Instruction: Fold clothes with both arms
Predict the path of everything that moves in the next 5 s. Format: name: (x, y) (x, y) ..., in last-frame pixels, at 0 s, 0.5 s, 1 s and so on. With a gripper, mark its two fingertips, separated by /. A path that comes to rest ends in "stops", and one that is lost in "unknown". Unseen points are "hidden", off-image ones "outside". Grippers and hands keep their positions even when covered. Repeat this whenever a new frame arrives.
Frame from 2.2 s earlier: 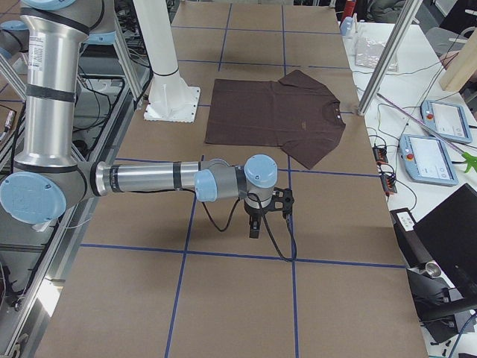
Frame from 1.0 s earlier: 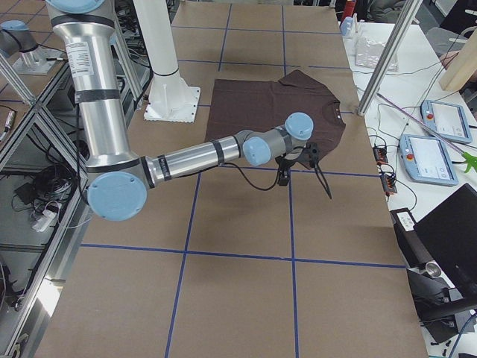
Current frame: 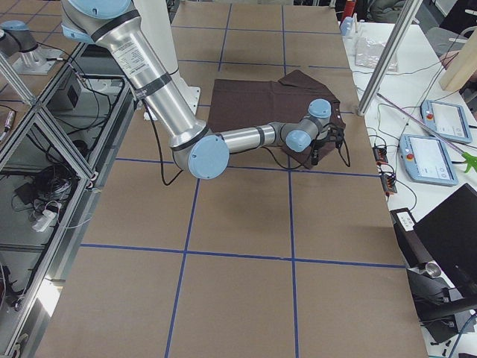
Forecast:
robot's left gripper: outside outside outside outside outside outside outside/(273, 3) (284, 19)/(282, 23) (295, 49)/(296, 56) (299, 66)/(300, 72) (298, 70)/(298, 74)
robot's right gripper: (315, 150)/(314, 164) (311, 159)/(309, 170) (311, 161)/(310, 169) (312, 161)/(312, 161) (312, 136)/(312, 136) (315, 132)/(315, 132) (320, 118)/(318, 124) (306, 110)/(300, 125) (288, 114)/(281, 130) (282, 114)/(275, 131) (281, 115)/(275, 131)

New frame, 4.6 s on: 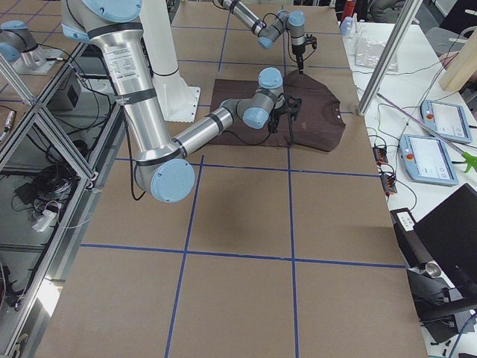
robot's left gripper: (299, 67)/(300, 73) (298, 71)/(298, 74) (296, 71)/(296, 73) (296, 71)/(296, 71) (303, 76)/(303, 76) (306, 80)/(306, 80) (296, 77)/(298, 80) (274, 66)/(277, 70) (264, 60)/(265, 63) stops
robot's right gripper: (282, 115)/(275, 131) (281, 115)/(275, 131) (280, 113)/(274, 129) (279, 113)/(272, 130) (278, 115)/(272, 131) (278, 116)/(272, 132) (277, 117)/(271, 133) (253, 121)/(245, 136) (217, 128)/(209, 141) (213, 133)/(203, 144) (211, 139)/(206, 144)

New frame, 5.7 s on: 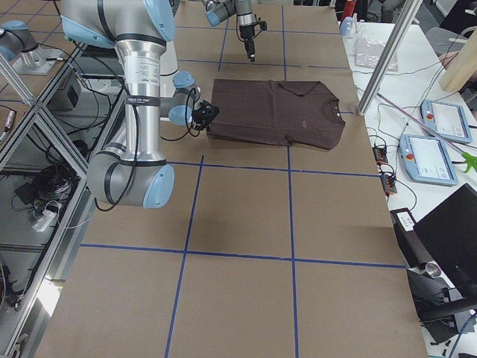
dark brown T-shirt: (276, 113) (276, 113) (276, 113) (276, 113) (275, 112) (274, 112) (272, 112) (271, 111) (279, 114) (288, 116) (292, 117)
robot's left gripper: (250, 60)/(253, 63) (230, 68)/(234, 73) (219, 74)/(222, 80) (216, 76)/(219, 82) (216, 78)/(218, 84) (216, 81)/(216, 81) (214, 73)/(214, 73) (223, 63)/(223, 63) (260, 67)/(260, 67) (291, 71)/(291, 71) (304, 74)/(304, 74)
robot's right gripper: (208, 131)/(208, 131) (209, 128)/(209, 129) (210, 128)/(209, 129) (210, 129)/(209, 129) (210, 129)/(209, 129) (209, 128)/(209, 128) (197, 122)/(196, 123) (210, 110)/(209, 110) (248, 109)/(248, 110) (284, 121)/(284, 121) (306, 130)/(306, 131)

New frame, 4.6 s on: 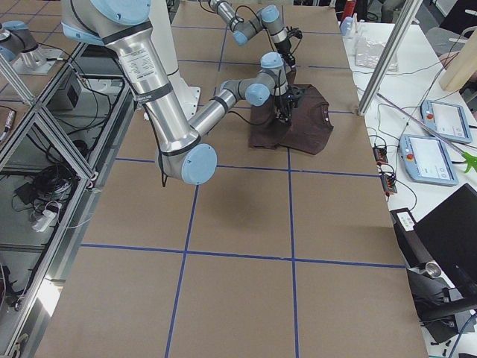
dark brown T-shirt: (289, 116) (292, 117) (295, 117) (297, 119) (297, 119) (297, 119) (297, 119) (297, 119) (297, 119) (288, 122) (276, 125)
robot's left gripper: (294, 71)/(294, 71) (304, 75)/(305, 75) (307, 77)/(307, 78) (308, 78)/(308, 78) (308, 78)/(309, 80) (306, 75)/(310, 78) stops
robot's right gripper: (289, 122)/(288, 123) (308, 132)/(308, 132) (315, 136)/(315, 137) (318, 138)/(318, 139) (319, 140)/(319, 141) (315, 135)/(311, 143) (288, 135)/(280, 147) (272, 139)/(264, 150) (268, 141)/(262, 151) (263, 149)/(263, 149) (255, 142)/(255, 142)

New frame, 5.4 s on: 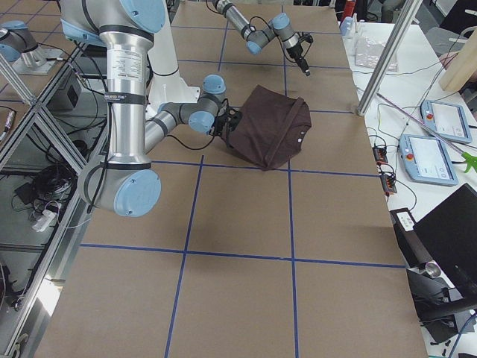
dark brown T-shirt: (266, 128) (253, 131) (240, 134) (238, 134) (238, 134) (242, 132) (256, 122) (270, 113) (281, 107) stops
robot's left gripper: (304, 73)/(307, 76) (287, 73)/(290, 74) (256, 81)/(259, 82) (242, 90)/(244, 93) (244, 91)/(246, 93) (246, 92)/(246, 93) (254, 89)/(254, 89) (289, 81)/(289, 81) (320, 77)/(321, 77) (310, 72)/(314, 74) (301, 65)/(304, 66)
robot's right gripper: (218, 135)/(218, 135) (187, 124)/(184, 130) (219, 116)/(210, 130) (239, 120)/(229, 135) (241, 123)/(231, 137) (241, 125)/(231, 139) (241, 124)/(231, 139) (242, 122)/(232, 137) (245, 118)/(235, 133) (249, 111)/(241, 125) (242, 107)/(238, 120)

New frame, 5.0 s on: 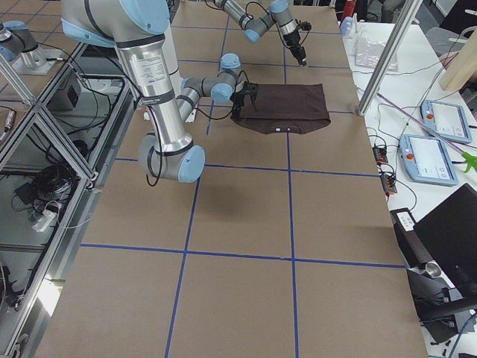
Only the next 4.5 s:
robot's right gripper: (242, 107)/(239, 120) (238, 107)/(239, 120) (236, 113)/(238, 125) (236, 127)/(240, 138) (235, 127)/(239, 139) (239, 114)/(233, 125) (241, 114)/(233, 122) (241, 116)/(234, 123) (238, 120)/(237, 121) (240, 118)/(239, 119)

